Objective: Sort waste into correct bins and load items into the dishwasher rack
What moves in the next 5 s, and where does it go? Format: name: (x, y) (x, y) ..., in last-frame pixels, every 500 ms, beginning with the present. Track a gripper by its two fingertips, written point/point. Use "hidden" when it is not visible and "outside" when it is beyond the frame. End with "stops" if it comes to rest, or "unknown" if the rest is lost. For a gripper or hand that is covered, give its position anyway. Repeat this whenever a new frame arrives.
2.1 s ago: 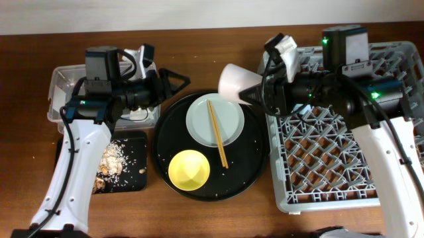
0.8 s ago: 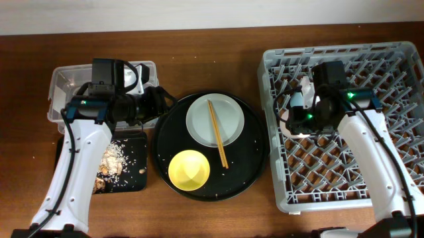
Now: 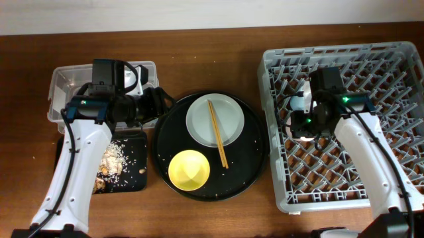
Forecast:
pale pink cup: (300, 128) (297, 128) (292, 134) (292, 133) (293, 132) (293, 130) hidden (293, 130) stops
wooden chopstick: (219, 134) (219, 134) (219, 134) (219, 134) (219, 134) (219, 134) (219, 134) (220, 134) (224, 132) (225, 126) (299, 95)
robot's left gripper: (159, 111)/(175, 103) (150, 113)/(169, 105) (145, 115)/(173, 103) stops
robot's right gripper: (293, 130)/(311, 129) (292, 129)/(312, 128) (287, 121)/(306, 120) (266, 113)/(278, 111) (269, 108)/(275, 107) (266, 96)/(282, 93) (224, 131)/(236, 126) (219, 138)/(228, 133) (220, 139)/(227, 135) (225, 129)/(225, 129) (297, 98)/(297, 98)

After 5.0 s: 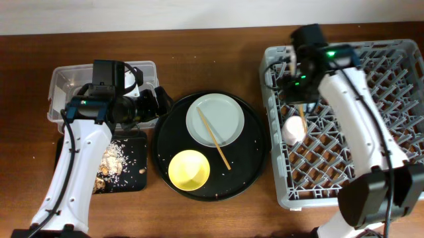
wooden chopstick: (299, 95) (341, 103) (343, 106) (333, 120) (336, 120) (336, 120) (336, 120) (336, 120) hidden (336, 120) (336, 120)
wooden chopstick: (214, 138) (214, 138) (214, 138) (214, 138) (214, 138) (214, 138) (214, 138) (214, 138) (257, 103) (346, 84) (332, 104)
robot's right gripper: (297, 98)/(297, 98) (339, 107)/(340, 107) (342, 108)/(342, 107) (334, 107)/(344, 105) (283, 113)/(295, 115) (216, 124)/(230, 118) (205, 138)/(218, 131) (210, 138)/(214, 136) (255, 103)/(255, 103) (341, 80)/(341, 80) (329, 89)/(342, 86)

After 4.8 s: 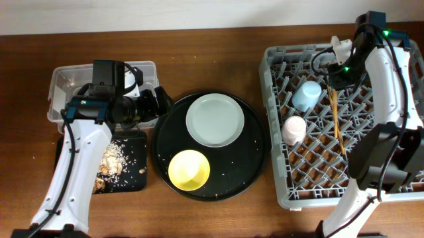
wooden chopstick: (334, 102) (329, 106) (325, 109) stops
yellow bowl: (189, 170) (189, 170) (189, 170) (189, 170) (189, 170) (187, 172) (190, 168) (235, 138) (287, 104) (330, 109) (340, 116)
robot's right gripper: (331, 86)/(342, 84) (267, 102)/(278, 100) (204, 149)/(214, 141) (241, 157)/(278, 135) (195, 171)/(222, 149) (193, 173)/(208, 159) (203, 162)/(203, 162) (247, 118)/(247, 118) (310, 100)/(310, 100) (369, 116)/(369, 116) (358, 121)/(371, 127)

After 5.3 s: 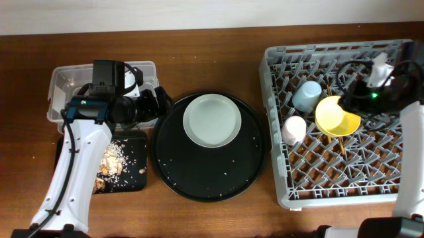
yellow bowl: (337, 116) (338, 117) (332, 117) (322, 116) (327, 115) (323, 118) (329, 122) (337, 130) (339, 134) stops
robot's right gripper: (339, 102)/(351, 107) (319, 112)/(326, 113) (315, 117)/(315, 117) (317, 105)/(317, 105) (333, 107)/(333, 107) (329, 110)/(329, 110) (341, 113)/(341, 113) (358, 121)/(360, 132) (291, 112)/(303, 115) (237, 120)/(253, 118) (235, 121)/(241, 120)

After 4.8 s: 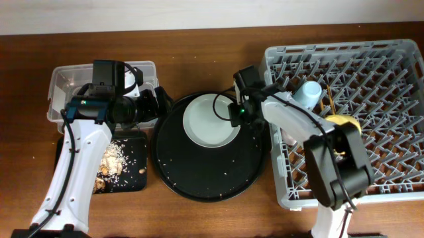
light grey plate: (212, 120) (211, 124) (322, 86) hidden hidden hidden hidden (360, 88) stops
robot's right gripper: (231, 120)/(244, 118) (237, 117)/(237, 117) (353, 70)/(353, 70) (398, 76)/(398, 76) (366, 78)/(395, 72) (299, 80)/(332, 76) (298, 80)/(331, 76) (354, 100)/(416, 91) (367, 168)/outside (303, 140)/(344, 131) (295, 146)/(330, 142)

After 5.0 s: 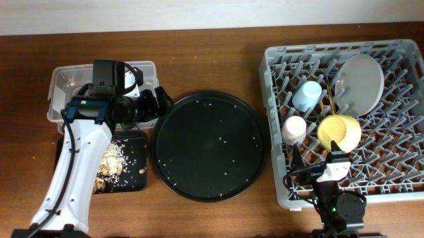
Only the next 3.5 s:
robot's left gripper: (145, 115)/(173, 103) (145, 115)/(173, 103) (119, 122)/(153, 111) (116, 160)/(148, 156) (115, 152)/(145, 149) (110, 151)/(146, 152) stops

